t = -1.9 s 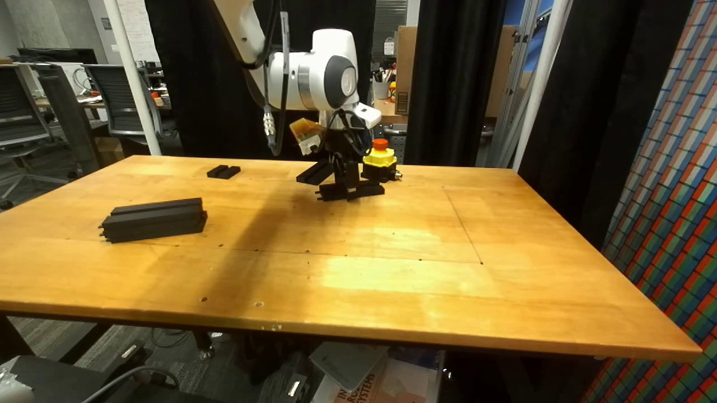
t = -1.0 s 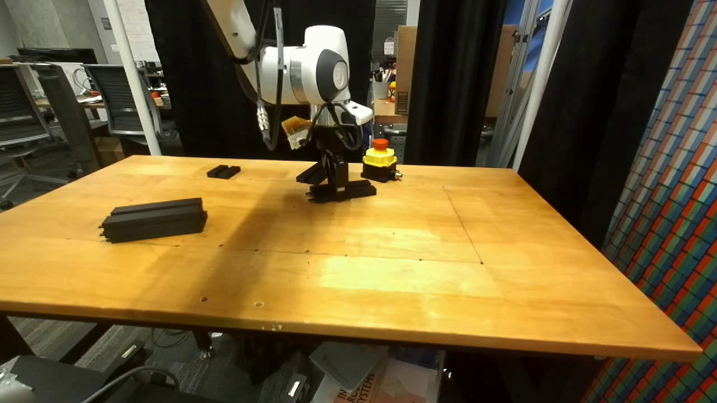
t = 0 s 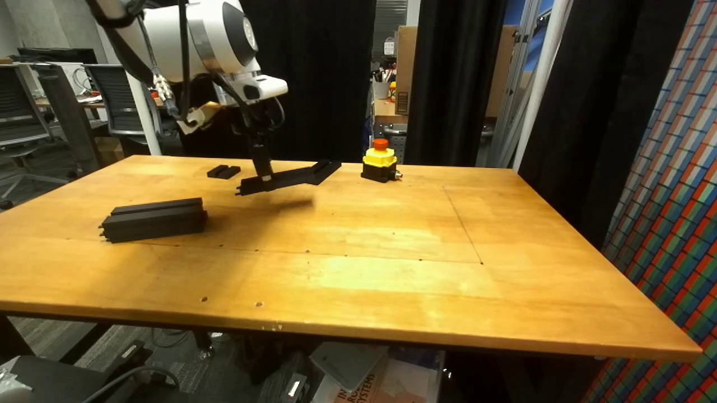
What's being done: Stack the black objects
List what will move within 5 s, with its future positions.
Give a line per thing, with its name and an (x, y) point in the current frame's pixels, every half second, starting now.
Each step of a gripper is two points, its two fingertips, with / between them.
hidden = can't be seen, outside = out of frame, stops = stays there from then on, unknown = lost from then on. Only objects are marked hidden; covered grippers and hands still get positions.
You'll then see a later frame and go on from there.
long black grooved bar: (277, 180) (225, 183) (188, 190) (172, 196) (157, 202) (151, 205) stops
gripper: (273, 190)/(271, 180) (218, 191)/(220, 179) (180, 198)/(186, 186) (166, 205)/(173, 192) (151, 211)/(159, 196) (143, 215)/(152, 200) (142, 215)/(152, 200) (140, 216)/(151, 201) (139, 218)/(149, 202) (136, 221)/(149, 202) (140, 214)/(154, 197)

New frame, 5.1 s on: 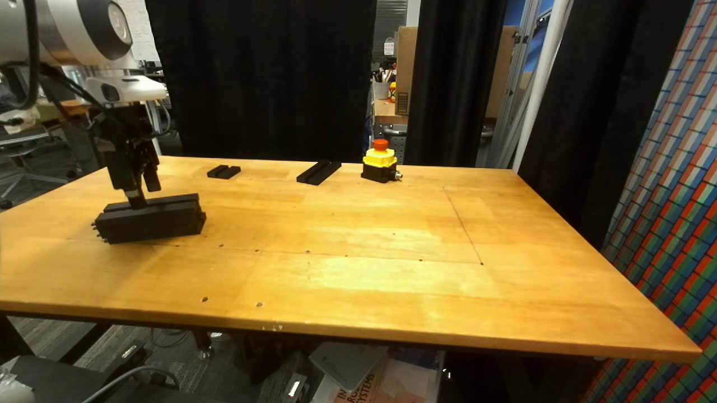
long black grooved bar: (319, 172) (319, 172) (319, 172) (319, 172) (319, 172) (319, 172) (319, 172) (319, 172) (317, 172) (288, 169) (258, 166)
gripper: (144, 207)/(156, 190) (219, 139)/(207, 136) (287, 126)/(259, 126) (316, 133)/(288, 133) (332, 157)/(304, 155) (337, 170)/(310, 167) (335, 174)/(308, 170) (333, 177)/(309, 174) (329, 177)/(309, 173) (310, 169)/(293, 164) (277, 166)/(263, 161)

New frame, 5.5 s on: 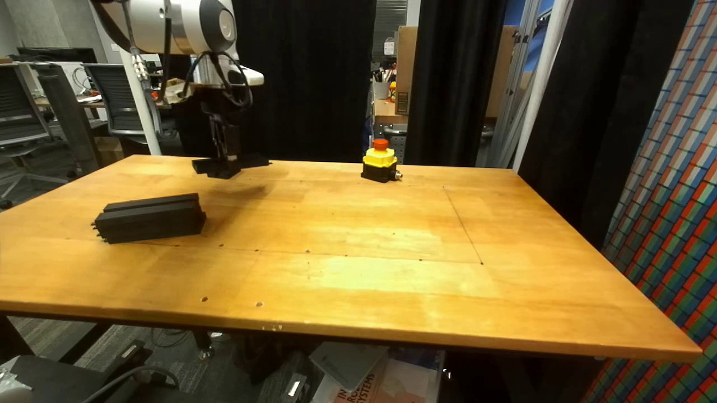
long black grooved bar: (231, 163) (195, 171) (164, 181) (151, 190) (144, 198) stops
gripper: (234, 170)/(227, 163) (194, 177)/(195, 168) (161, 189)/(170, 178) (143, 200)/(154, 187) (138, 207)/(149, 193) (139, 210)/(150, 195) (139, 210)/(153, 189) (150, 198)/(161, 180) (194, 148)/(186, 142) (232, 142)/(210, 140) (241, 158)/(214, 154)

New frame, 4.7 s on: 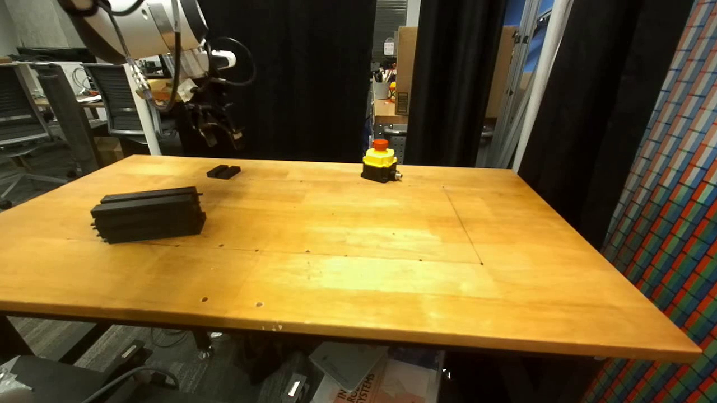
short black grooved block: (224, 172) (224, 172) (224, 172) (224, 172) (224, 172) (228, 172) (223, 171) (200, 167) (178, 163) (157, 160) (153, 177)
gripper: (240, 147)/(215, 144) (238, 161)/(211, 156) (229, 166)/(202, 159) (236, 171)/(209, 165) (239, 174)/(212, 169) (240, 174)/(220, 171) (234, 175)/(216, 171) (217, 156)/(204, 152) (192, 152)/(187, 147) (157, 167)/(160, 159) (150, 186)/(159, 174)

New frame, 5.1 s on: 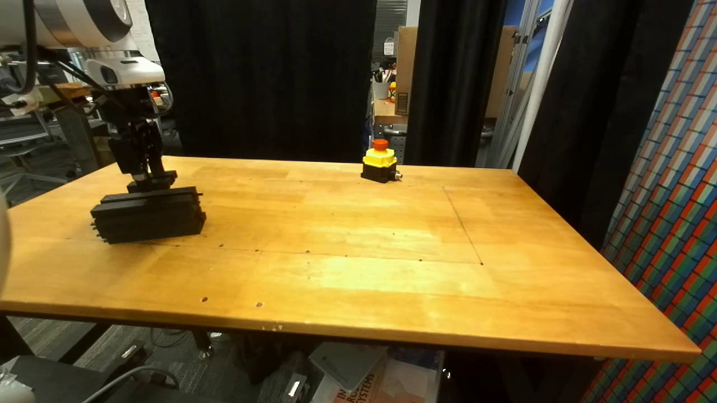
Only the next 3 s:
gripper: (151, 190)/(161, 178) (153, 200)/(163, 186) (148, 201)/(161, 183) (142, 178)/(146, 163) (151, 131)/(128, 131) (207, 102)/(140, 116) (259, 56)/(150, 71)

